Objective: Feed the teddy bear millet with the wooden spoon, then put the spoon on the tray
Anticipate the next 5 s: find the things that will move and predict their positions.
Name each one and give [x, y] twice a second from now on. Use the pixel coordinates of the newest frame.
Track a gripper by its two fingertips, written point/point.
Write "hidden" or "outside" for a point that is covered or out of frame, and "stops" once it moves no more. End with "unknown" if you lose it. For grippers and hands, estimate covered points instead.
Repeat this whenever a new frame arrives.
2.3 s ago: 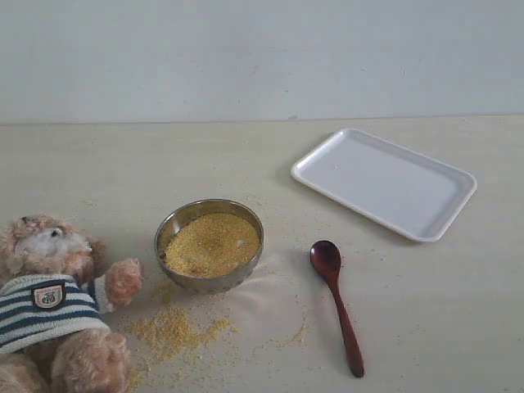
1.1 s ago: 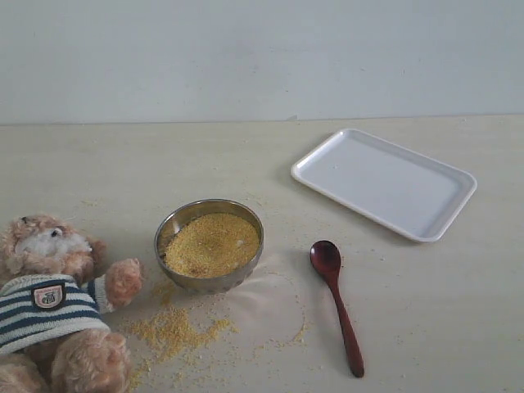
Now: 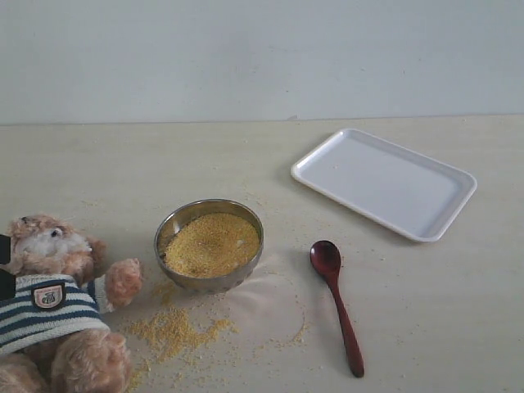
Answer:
teddy bear in striped sweater: [59, 308] [58, 308] [57, 308] [56, 309] [54, 309] [53, 309] [52, 309] [52, 310] [58, 310] [67, 312] [77, 311]
robot's left gripper: [3, 291]/[23, 285] outside/[17, 320] outside/[5, 311] outside outside/[10, 313] outside/[20, 322] outside/[20, 321] outside/[21, 322] outside/[25, 321] outside/[44, 318] [25, 336]/[82, 327]

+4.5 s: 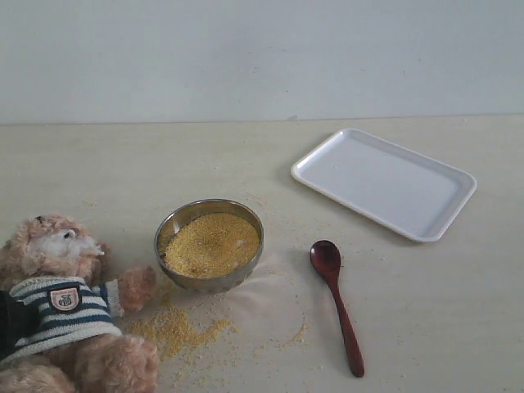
teddy bear in striped sweater: [67, 312] [77, 311] [81, 307] [86, 282] [89, 258] [81, 279] [73, 300] [87, 307] [113, 313] stops
robot's left gripper: outside/[44, 318] [25, 336]/[82, 327] [55, 339]/[81, 335] [20, 304]/[47, 297] [35, 293]/[58, 288] [61, 333]/[85, 324] [61, 337]/[86, 329] [64, 322]/[86, 313] [84, 343]/[102, 338] stops

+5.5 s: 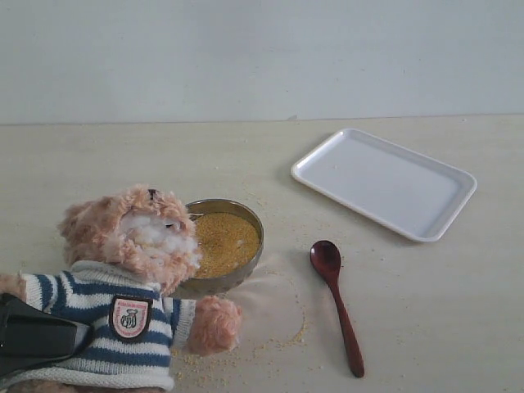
robot's right gripper: outside outside outside outside outside outside [469, 335]/[514, 319] [386, 311]/[427, 297] [337, 316]/[377, 303] [326, 325]/[365, 312] [327, 344]/[365, 328]

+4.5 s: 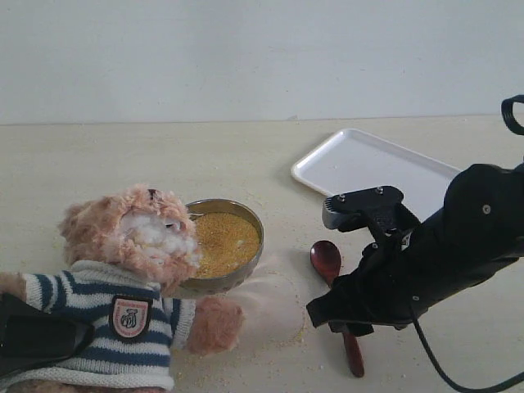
teddy bear in striped sweater: [113, 313] [113, 313] [106, 306] [98, 307] [91, 307] [84, 308] stops
robot's left gripper: [84, 343]/[102, 338] [84, 343]/[102, 338] [79, 336]/[98, 330] [46, 337]/[69, 327] [65, 356]/[84, 344] [47, 344]/[65, 328] stops
robot's right gripper: [326, 325]/[365, 312] [327, 344]/[365, 328] [330, 355]/[368, 337] [331, 359]/[368, 340] [332, 360]/[369, 341] [333, 361]/[370, 342] [323, 329]/[361, 314] [323, 327]/[362, 315] [308, 337]/[345, 318] [320, 345]/[356, 327] [336, 339]/[348, 333]

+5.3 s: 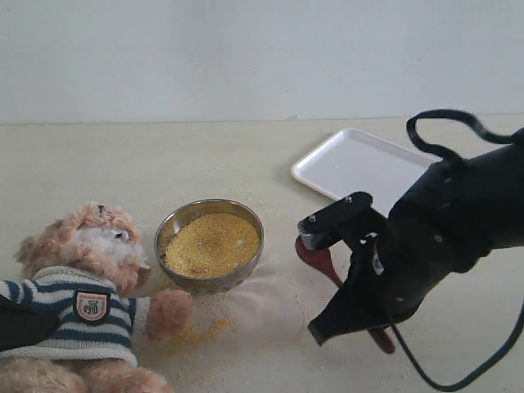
dark red wooden spoon: [342, 290] [354, 193] hidden hidden [258, 208] [251, 216] hidden hidden hidden [229, 249] [233, 252]
robot's right gripper: [355, 323]/[366, 316] [383, 224]/[390, 209] [329, 213]/[327, 198] [308, 207]/[304, 193] [297, 212]/[292, 199] [292, 218]/[288, 205] [294, 238]/[289, 225] [266, 248]/[264, 234] [280, 259]/[278, 245] [263, 266]/[265, 251] [267, 273]/[271, 259]

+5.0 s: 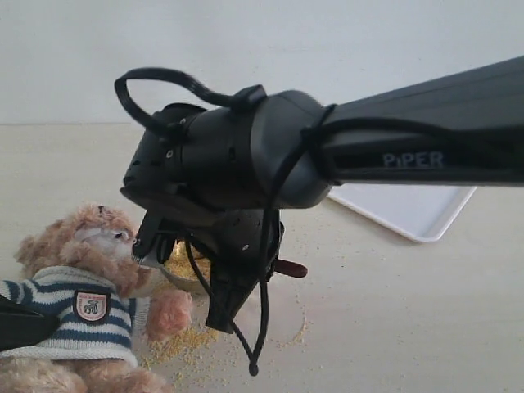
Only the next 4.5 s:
dark red wooden spoon: [233, 252] [210, 243] [187, 234] [164, 224] hidden hidden hidden hidden hidden hidden
robot's right gripper: [267, 273]/[271, 259] [267, 269]/[274, 256] [239, 290]/[249, 277] [197, 255]/[205, 240] [197, 262]/[203, 247] [194, 247]/[196, 230] [203, 249]/[204, 232] [219, 218]/[224, 201] [290, 218]/[289, 203] [290, 218]/[287, 205]

